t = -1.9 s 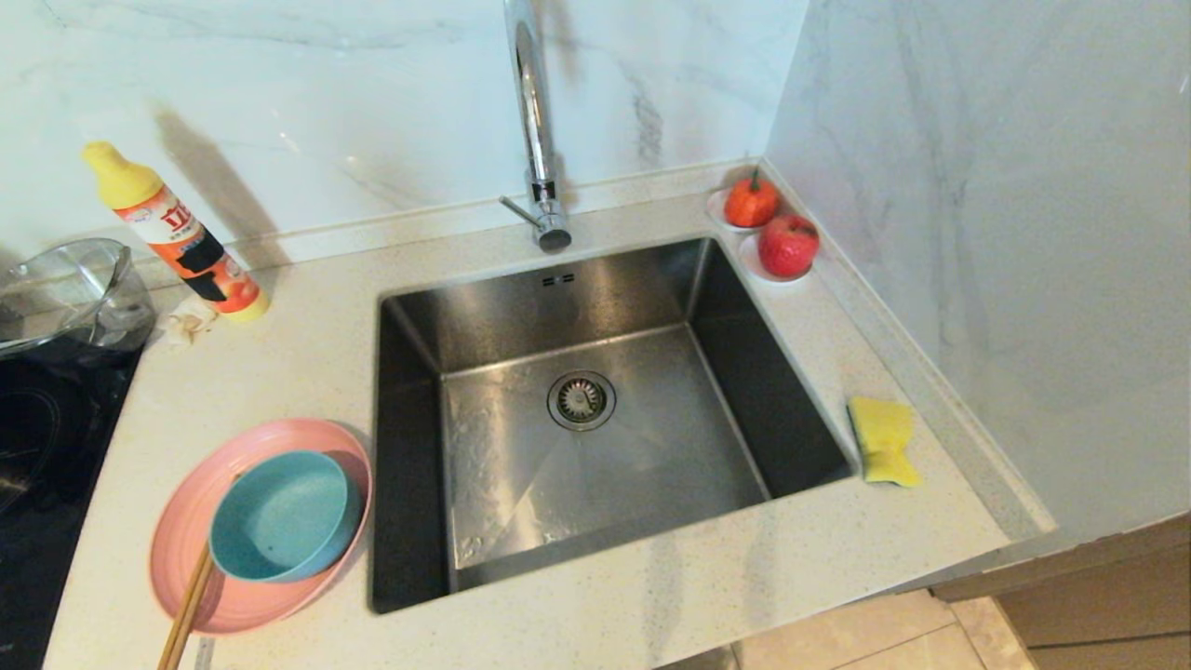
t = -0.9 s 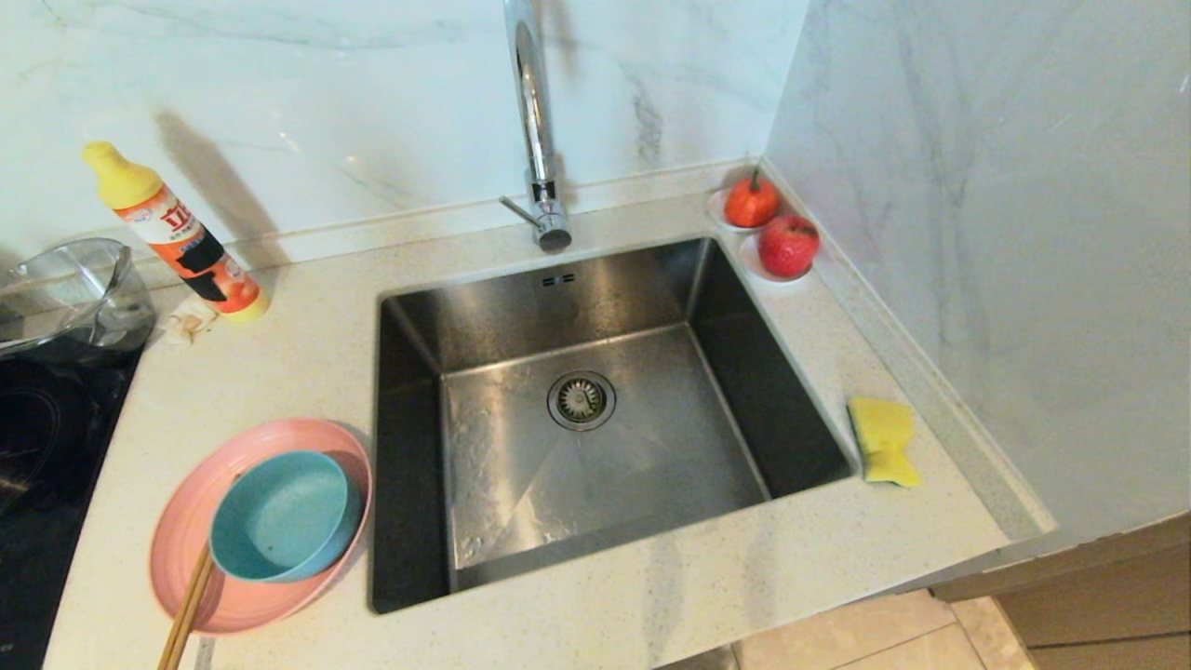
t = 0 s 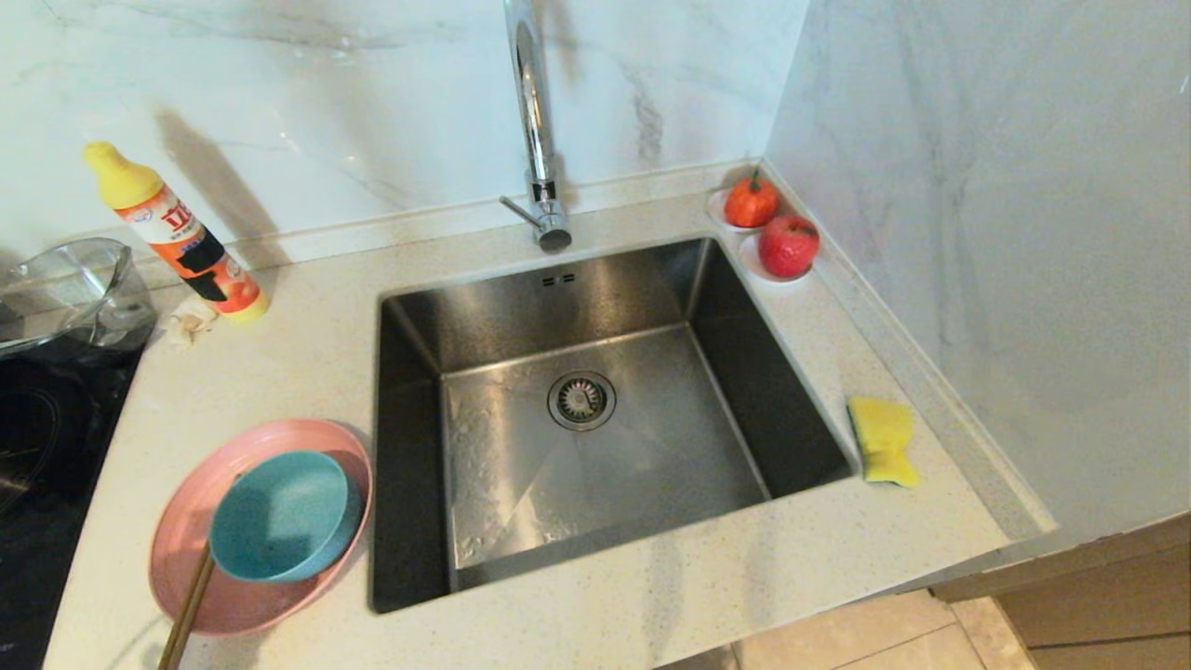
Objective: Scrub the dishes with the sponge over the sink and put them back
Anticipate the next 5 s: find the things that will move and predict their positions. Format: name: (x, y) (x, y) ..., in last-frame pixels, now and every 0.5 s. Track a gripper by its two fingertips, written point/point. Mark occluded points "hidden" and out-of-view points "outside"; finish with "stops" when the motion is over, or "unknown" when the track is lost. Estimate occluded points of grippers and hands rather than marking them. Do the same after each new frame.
robot's left gripper: outside (128, 298)/(130, 298) (209, 273)/(211, 273) (224, 321)/(261, 309) (180, 308)/(253, 280) (175, 303)/(257, 269) (182, 295)/(263, 260) (192, 280)/(271, 246) (184, 271)/(265, 238) (189, 275)/(267, 243) (211, 266)/(252, 249)

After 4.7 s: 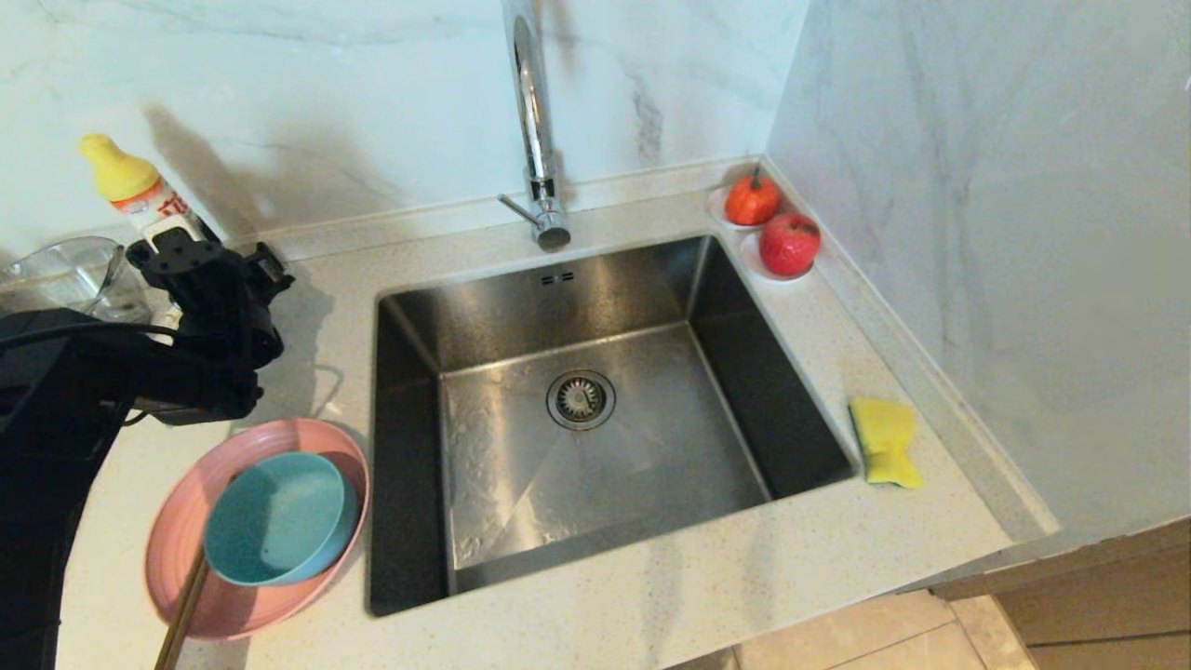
orange and yellow dish soap bottle: (181, 231) (175, 214) (148, 178) (77, 89) (69, 17) (159, 10) (249, 4) (421, 0) (681, 42) (836, 133) (874, 238)
robot's left gripper: (198, 273)/(261, 246) (212, 259)/(250, 243) (180, 230)/(221, 212) (109, 154)/(163, 134) (100, 62)/(179, 61) outside/(258, 26) (301, 70)/(378, 117) (442, 38)/(522, 90) (632, 85)/(708, 145) (712, 238)/(763, 304) (746, 313)/(782, 376)

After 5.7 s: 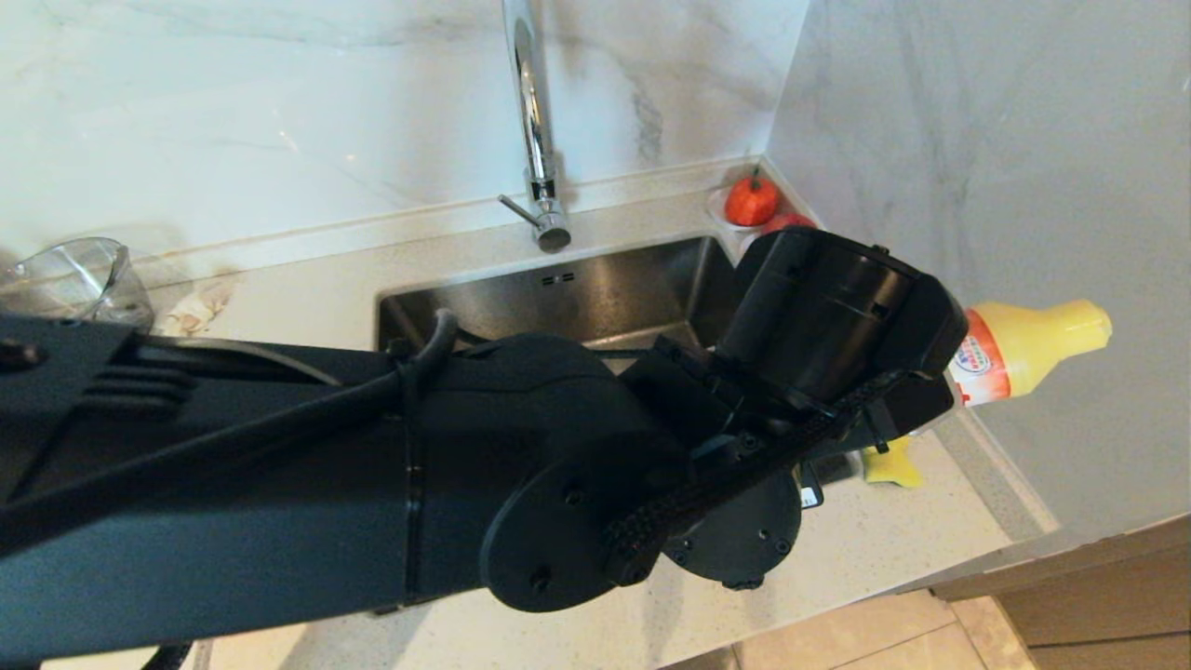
orange and yellow dish soap bottle: (925, 378) (889, 408) (847, 432) (832, 450) (817, 469) (805, 482) (797, 478) (791, 461) (787, 444) stops
robot's left gripper: (754, 372)/(777, 432) (738, 397)/(754, 452) (726, 418)/(738, 469) (720, 432)/(730, 481) (712, 447)/(719, 493) (715, 459)/(721, 505) (701, 455)/(704, 502) (708, 430)/(710, 476) (690, 415)/(692, 458) (705, 408)/(710, 449) (720, 400)/(722, 441)

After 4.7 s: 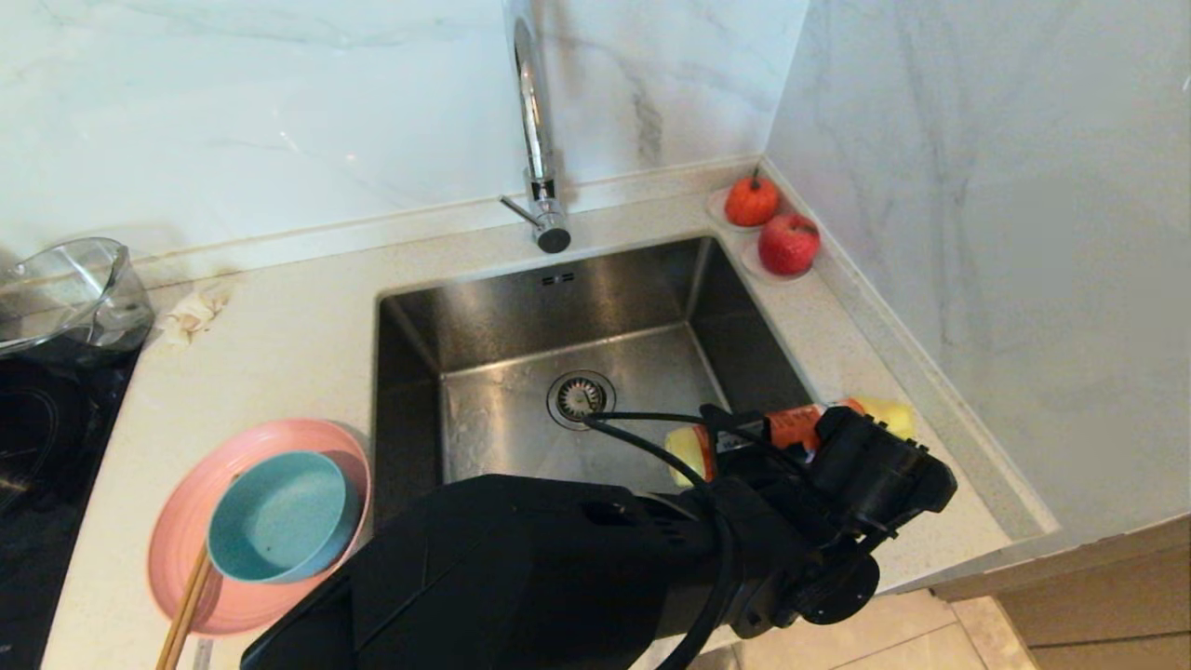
orange and yellow dish soap bottle: (789, 435) (791, 435) (793, 435) (791, 429) (787, 419) (782, 421) (782, 426) (783, 405) (785, 384) (792, 325) (820, 183)
robot's left gripper: (710, 409)/(715, 450) (724, 397)/(724, 438) (724, 399)/(719, 440) (720, 396)/(715, 437) (718, 386)/(716, 426) (713, 386)/(710, 427) (714, 393)/(711, 433) (715, 396)/(711, 436) (711, 366)/(714, 408) (704, 314)/(719, 359) (701, 217)/(733, 267)

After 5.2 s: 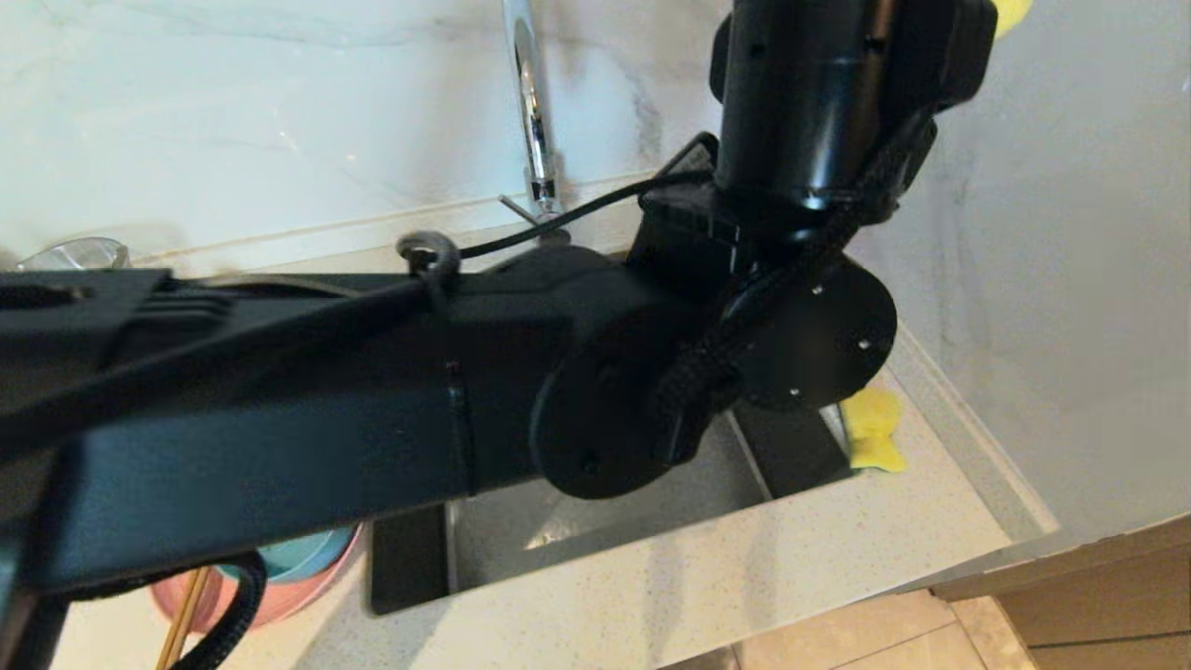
orange and yellow dish soap bottle: (834, 115) hidden (586, 0) hidden (60, 5) (8, 39) (45, 99) (107, 154) (153, 197) (180, 218) (193, 225)
robot's left gripper: (696, 177)/(737, 228) (681, 29)/(751, 79) outside outside outside (22, 115)/(98, 105) (78, 185)/(142, 171) (146, 243)/(197, 227) (180, 278)/(226, 261) (201, 278)/(245, 263) (209, 279)/(251, 263)

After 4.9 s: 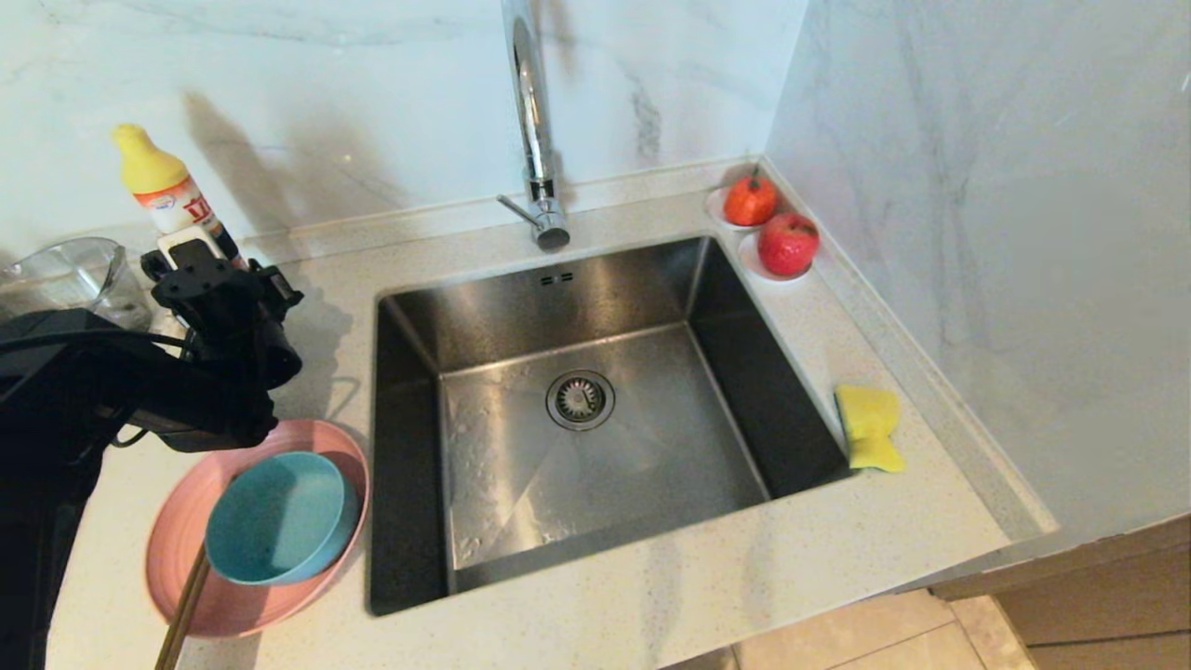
robot's left gripper: (208, 277)/(250, 262) (205, 277)/(246, 261) (202, 286)/(254, 265) (179, 281)/(252, 251) (91, 196)/(188, 157) outside outside outside (35, 668)/outside outside outside

